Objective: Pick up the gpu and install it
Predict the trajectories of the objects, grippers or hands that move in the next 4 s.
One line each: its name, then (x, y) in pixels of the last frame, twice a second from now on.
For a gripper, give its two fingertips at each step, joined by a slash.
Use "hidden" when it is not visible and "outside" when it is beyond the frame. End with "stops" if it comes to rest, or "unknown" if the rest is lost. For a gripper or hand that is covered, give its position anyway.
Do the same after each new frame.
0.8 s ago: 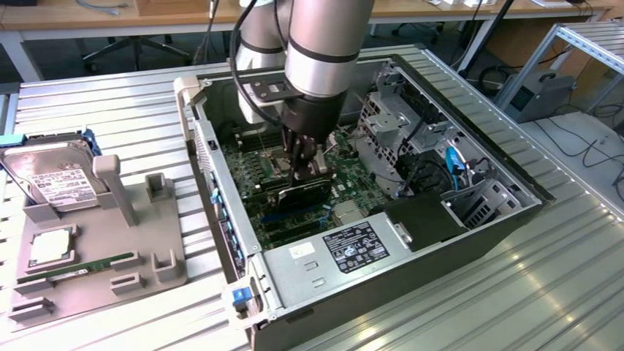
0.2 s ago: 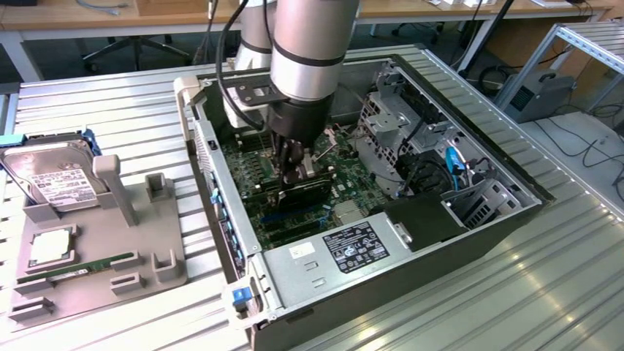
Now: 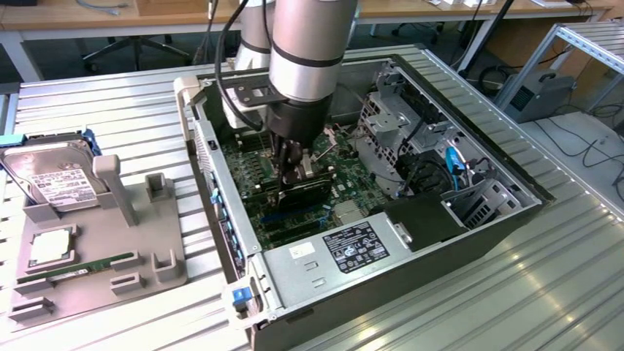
gripper: (284, 186)/(284, 186) (278, 187)/(279, 188) (276, 189)/(276, 189) (276, 189)/(276, 189) (276, 190)/(276, 190) (276, 189)/(276, 189) (281, 187)/(281, 187) (290, 184)/(290, 185) (298, 182)/(298, 182)

